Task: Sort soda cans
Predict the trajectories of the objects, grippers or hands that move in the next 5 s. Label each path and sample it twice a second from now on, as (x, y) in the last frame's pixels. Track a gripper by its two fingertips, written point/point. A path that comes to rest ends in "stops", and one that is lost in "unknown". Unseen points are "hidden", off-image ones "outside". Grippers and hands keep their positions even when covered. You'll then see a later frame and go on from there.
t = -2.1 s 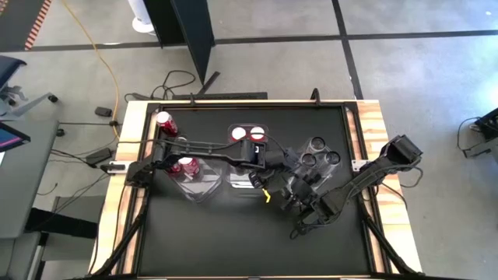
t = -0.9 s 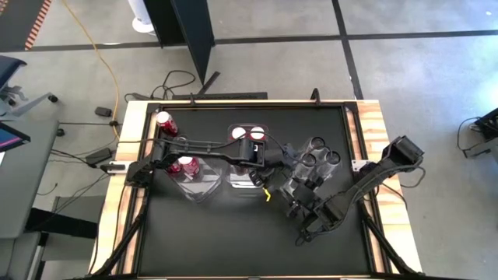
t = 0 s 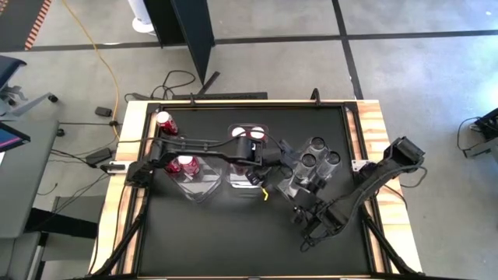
left gripper: (274, 182)/(291, 164) (254, 169)/(270, 150) (215, 156)/(229, 138) (193, 139)/(210, 131) (171, 123)/(191, 124) (157, 113)/(179, 118) (155, 114)/(178, 118) (155, 115)/(178, 119) (156, 119)/(178, 123) (156, 121)/(179, 124) (160, 122)/(181, 127)
right gripper: (296, 185)/(314, 171) (290, 210)/(296, 195) (295, 219)/(301, 203) (291, 215)/(297, 199) (286, 211)/(292, 196) (286, 209)/(292, 194) (290, 212)/(294, 197) stops

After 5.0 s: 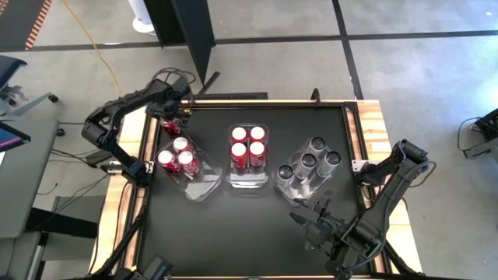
dark red soda can: (170, 124) (170, 124) (171, 124) (171, 124) (171, 124) (176, 117) (183, 113) (192, 126) (195, 166) (188, 181) (184, 181)
left gripper: (160, 122)/(181, 127) (161, 123)/(182, 127) (162, 123)/(181, 128) (163, 122)/(181, 128) (164, 122)/(180, 128) (169, 115)/(185, 121) (176, 112)/(192, 116) (186, 129)/(200, 122) (189, 171)/(202, 161) (183, 186)/(194, 174) (180, 185)/(190, 174)
right gripper: (289, 213)/(293, 198) (289, 213)/(293, 198) (288, 211)/(293, 197) (287, 210)/(291, 195) (285, 208)/(290, 193) (283, 204)/(289, 189) stops

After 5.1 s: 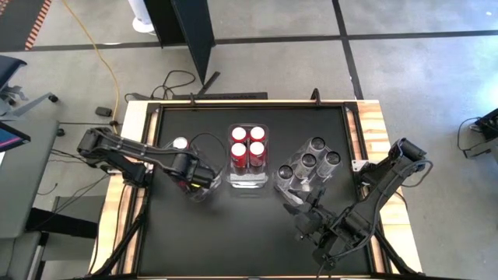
left gripper: (179, 185)/(190, 173) (178, 185)/(190, 173) (178, 185)/(189, 173) (177, 185)/(189, 172) (174, 185)/(190, 169) (173, 183)/(188, 166) (174, 178)/(187, 161) (175, 174)/(185, 157) (173, 169)/(180, 154) (168, 163)/(173, 152) (172, 164)/(176, 157)
right gripper: (283, 204)/(289, 189) (283, 204)/(288, 189) (283, 204)/(288, 190) (283, 205)/(288, 190) (283, 205)/(288, 190) (283, 205)/(288, 190) (282, 205)/(288, 190) (282, 205)/(287, 190) (285, 198)/(290, 186) (290, 186)/(295, 179) (306, 173)/(309, 168)

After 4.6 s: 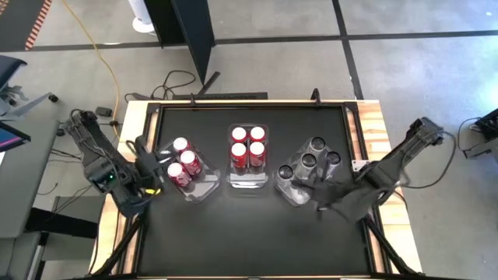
left gripper: (167, 162)/(172, 152) (174, 164)/(177, 158) (181, 166)/(181, 164) (189, 164)/(189, 163) (195, 168)/(195, 166) stops
right gripper: (291, 184)/(296, 178) (310, 170)/(312, 166) (329, 156)/(329, 154) (320, 163)/(320, 161) (315, 164)/(315, 163) stops

